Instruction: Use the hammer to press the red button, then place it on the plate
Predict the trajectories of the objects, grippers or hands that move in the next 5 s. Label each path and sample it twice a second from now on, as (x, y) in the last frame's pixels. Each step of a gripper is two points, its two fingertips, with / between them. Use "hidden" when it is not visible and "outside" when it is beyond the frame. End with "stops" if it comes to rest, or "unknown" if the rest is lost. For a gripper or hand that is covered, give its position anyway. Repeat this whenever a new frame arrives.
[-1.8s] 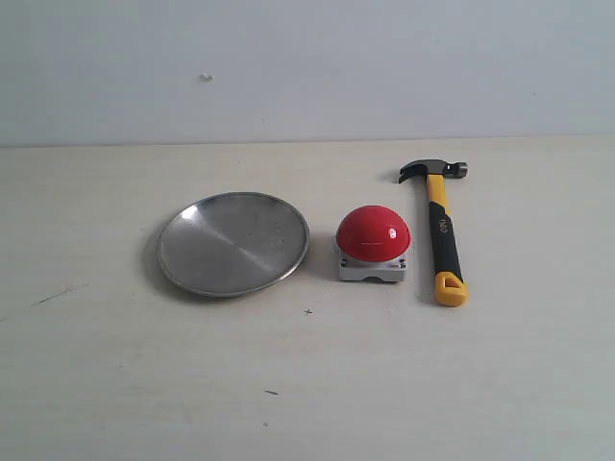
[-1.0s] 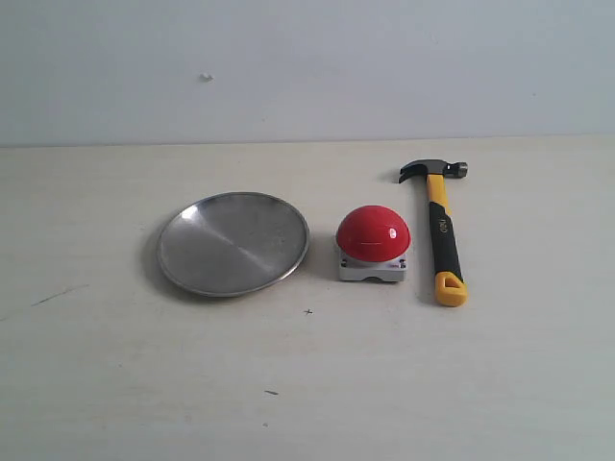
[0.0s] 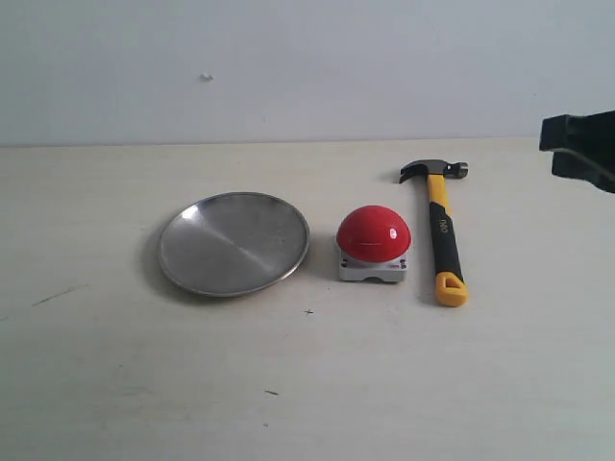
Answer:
robot's right gripper: (556, 166)/(556, 166) (517, 209)/(534, 209) (476, 174)/(519, 174) (422, 166)/(464, 169) (418, 186)/(458, 188) (419, 187)/(459, 190) (416, 180)/(456, 183) (415, 178)/(454, 182) (412, 190)/(451, 194) (420, 194)/(444, 196) (422, 195)/(442, 196)

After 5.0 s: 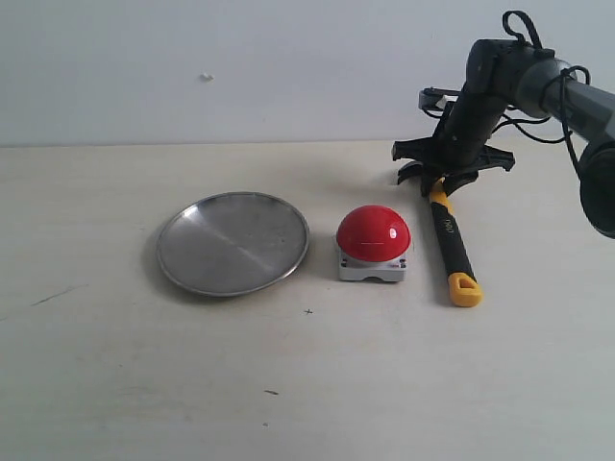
yellow and black claw hammer: (449, 230) (455, 230) (479, 227) (495, 251) (491, 301) (467, 300) (451, 302) (420, 258) (357, 226) (332, 231) (331, 232)
robot's right gripper: (422, 195)/(442, 196) (422, 195)/(442, 195) (423, 181)/(442, 180) (462, 193)/(486, 193) (456, 213)/(480, 222) (445, 193)/(464, 208) (436, 205)/(454, 218) (412, 160)/(430, 173) (320, 131)/(341, 142) (311, 141)/(333, 151) (311, 141)/(333, 151)

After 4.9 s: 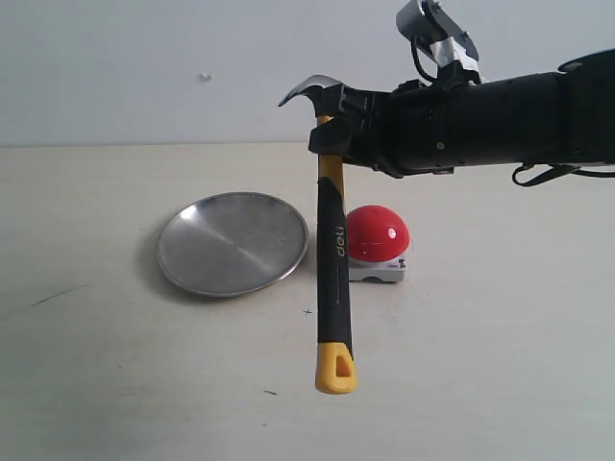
yellow and black claw hammer: (332, 231) (331, 232) (331, 232) (331, 232) (332, 236) (336, 244) (340, 252) stops
robot's left gripper: outside (37, 244)/(37, 244) (79, 255)/(83, 255) (81, 256)/(102, 251) (166, 253)/(185, 251) (233, 242)/(255, 244) (249, 246)/(271, 247) (299, 254)/(323, 255) (293, 266)/(329, 266) (308, 275)/(345, 278) (311, 290)/(349, 294)
robot's right gripper: (311, 141)/(333, 151) (311, 141)/(333, 150) (309, 142)/(331, 152) (309, 142)/(331, 152) (308, 145)/(330, 155) (316, 145)/(338, 155) (325, 163)/(347, 174) (330, 169)/(351, 179) stops

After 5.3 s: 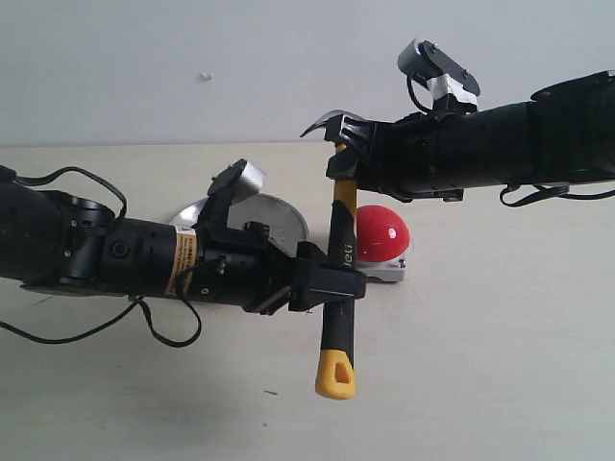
yellow and black claw hammer: (341, 255) (343, 255) (345, 255) (354, 256) (362, 252) (369, 249) (377, 248) (371, 233) (318, 184) (294, 199) (324, 216)
robot's left gripper: (331, 286)/(369, 288) (360, 296)/(383, 297) (358, 296)/(379, 297) (362, 298)/(381, 299) (365, 295)/(383, 296) (366, 287)/(384, 289) (364, 290)/(381, 292) (362, 271)/(380, 273) (281, 211)/(303, 216) (273, 236)/(298, 242) (317, 264)/(345, 271)
robot's right gripper: (328, 169)/(350, 179) (327, 169)/(349, 179) (325, 167)/(350, 179) (328, 160)/(369, 178) (353, 187)/(398, 199) (360, 197)/(411, 209) (387, 197)/(442, 205) (535, 107)/(536, 107) outside outside outside

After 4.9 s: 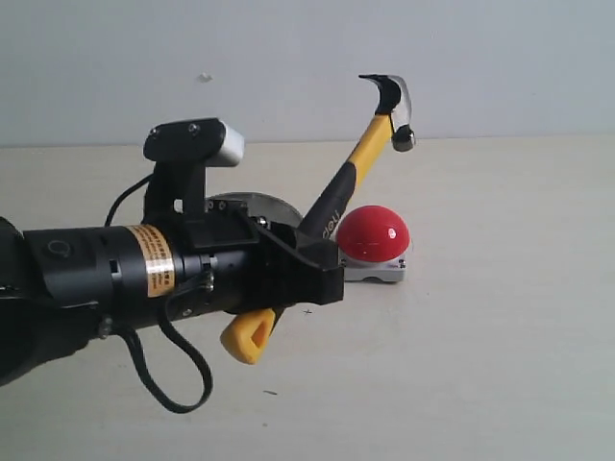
yellow and black claw hammer: (328, 211) (310, 233) (297, 239) (312, 219) (333, 134) (302, 148) (271, 162) (207, 185) (148, 200) (184, 194) (199, 212)
robot's left gripper: (312, 250)/(340, 256) (300, 288)/(326, 295) (285, 272)/(312, 280) (298, 262)/(325, 270) (318, 167)/(348, 173) (287, 330)/(312, 340) (271, 214)/(298, 217) (198, 223)/(223, 223) (129, 251)/(152, 242) (188, 233)/(207, 224) (205, 254)/(221, 242)

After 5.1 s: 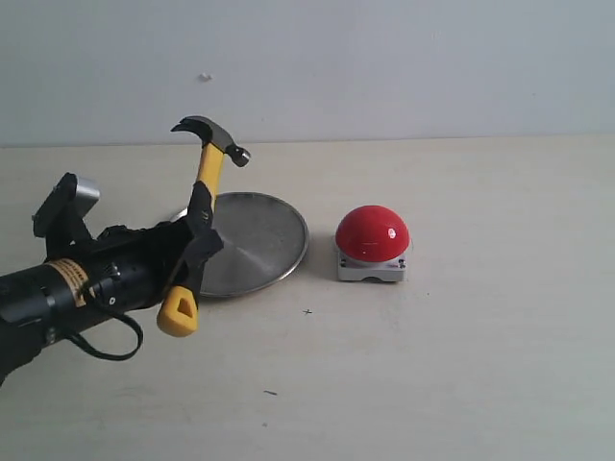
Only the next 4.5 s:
yellow and black claw hammer: (200, 217) (226, 200) (235, 224) (240, 242) stops
robot's left gripper: (206, 250)/(221, 237) (234, 229)/(248, 215) (245, 251)/(258, 236) (237, 268)/(256, 250) (225, 255)/(246, 237) (188, 195)/(189, 195) (77, 188)/(78, 188) (49, 181)/(49, 181) outside outside

